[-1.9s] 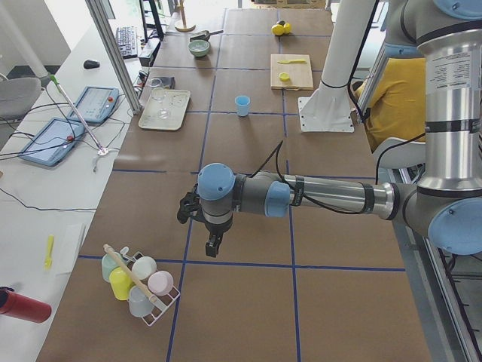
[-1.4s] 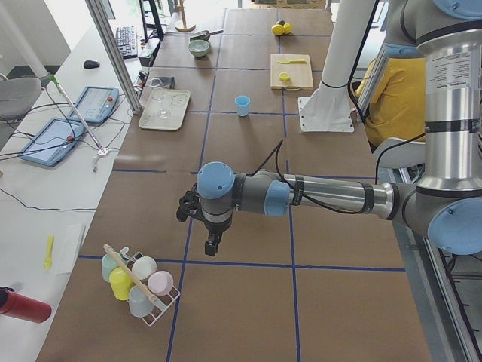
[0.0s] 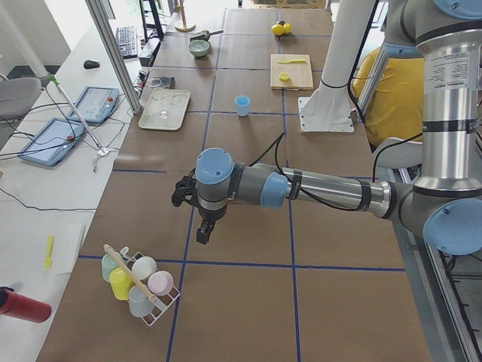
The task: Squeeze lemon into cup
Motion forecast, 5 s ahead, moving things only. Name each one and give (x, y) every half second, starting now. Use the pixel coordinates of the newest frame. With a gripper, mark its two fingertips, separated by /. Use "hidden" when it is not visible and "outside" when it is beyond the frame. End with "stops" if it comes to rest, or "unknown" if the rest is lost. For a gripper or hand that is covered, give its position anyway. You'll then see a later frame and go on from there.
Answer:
robot's left gripper: (206, 240)/(217, 216) (209, 247)/(220, 222) (212, 250)/(222, 225) (211, 249)/(222, 224) stops
robot's right gripper: (239, 5)/outside (238, 13)/(234, 8) (246, 33)/(243, 27) (265, 61)/(265, 53) (277, 74)/(276, 65) (280, 78)/(279, 69) (283, 81)/(282, 72) stops

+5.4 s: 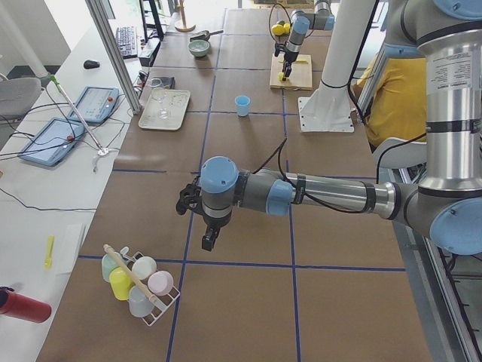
lemon half: (283, 76) (281, 74) (280, 73) (271, 73) (261, 74) (250, 76) (240, 85) (237, 91) (240, 94) (243, 97) (243, 98)
robot's right gripper: (281, 81)/(281, 75) (279, 77)/(279, 72) (277, 78)/(277, 72) (272, 79)/(273, 72) (261, 75)/(262, 68) (248, 80)/(250, 73) (236, 90)/(238, 82) (234, 96)/(236, 88) (238, 99)/(240, 91) stops

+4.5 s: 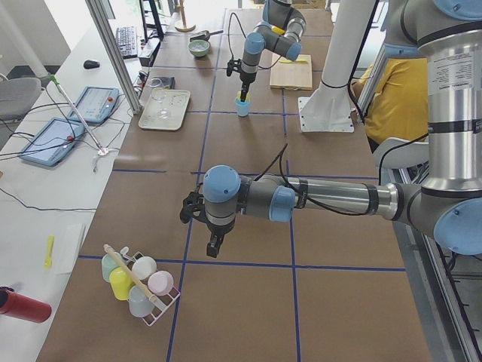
robot's left gripper: (215, 252)/(225, 226) (215, 252)/(225, 226) (215, 252)/(225, 226) (215, 252)/(225, 227) (215, 253)/(225, 227) (215, 252)/(224, 227) (215, 253)/(225, 227) (210, 247)/(221, 222) (185, 229)/(202, 208) (169, 209)/(188, 191) (186, 198)/(197, 179)
robot's right gripper: (240, 101)/(242, 93) (240, 101)/(242, 93) (240, 101)/(242, 93) (240, 101)/(243, 90) (237, 88)/(238, 77) (225, 56)/(222, 45) (230, 24)/(227, 14) (245, 3)/outside stops

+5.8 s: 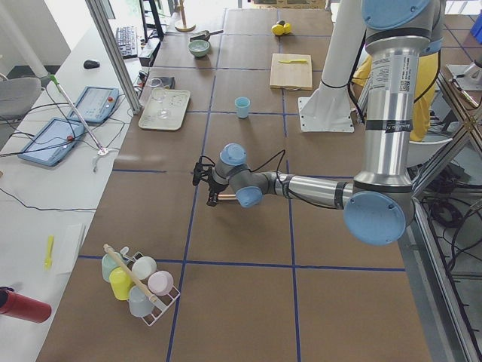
metal muddler with black tip: (232, 198) (232, 198) (232, 196) (231, 191) (227, 171) (217, 135) (208, 99) (215, 84) (228, 76) (232, 79) (235, 86)
robot's left gripper: (208, 204)/(210, 191) (214, 204)/(216, 192) (215, 205)/(216, 194) (214, 200)/(215, 194) (208, 176)/(209, 171) (184, 117)/(188, 113) (195, 63)/(201, 60) (215, 42)/(221, 40) (223, 58)/(229, 56) (226, 65)/(232, 64) (229, 72)/(234, 70)

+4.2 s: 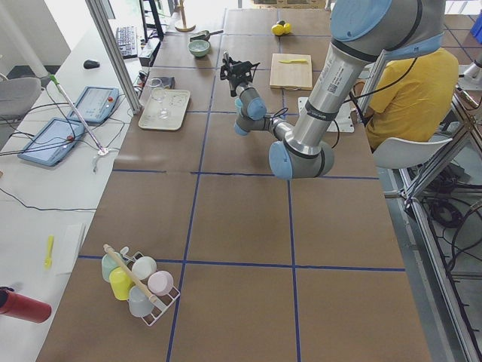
metal muddler with black tip: (230, 75) (233, 82) (236, 89) (236, 85) (232, 77) (222, 90) (212, 102) (205, 118) (210, 147) (216, 175) (222, 180)
robot's left gripper: (224, 63)/(230, 61) (229, 67)/(234, 65) (230, 77)/(235, 75) (232, 75)/(237, 73) (222, 53)/(227, 51) (209, 51)/(214, 49) (196, 77)/(200, 76) (186, 115)/(190, 113) (194, 155)/(196, 151) (201, 184)/(202, 179) (213, 190)/(214, 186)

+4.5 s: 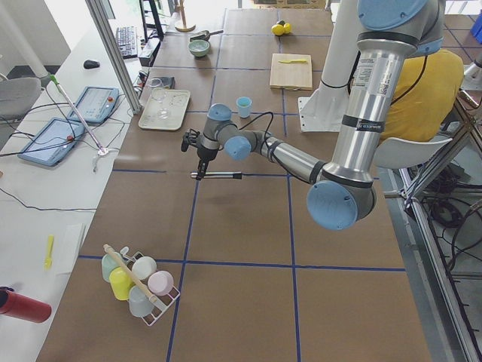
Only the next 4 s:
metal muddler with black tip: (216, 175) (222, 180) (228, 184) (233, 188) (233, 188) hidden hidden hidden hidden
robot's left gripper: (200, 183)/(201, 179) (213, 190)/(214, 186) (215, 191)/(217, 185) (214, 183)/(219, 169) (198, 206)/(211, 190) (202, 253)/(214, 230) (214, 271)/(223, 244) (211, 269)/(221, 242) (209, 265)/(219, 238)

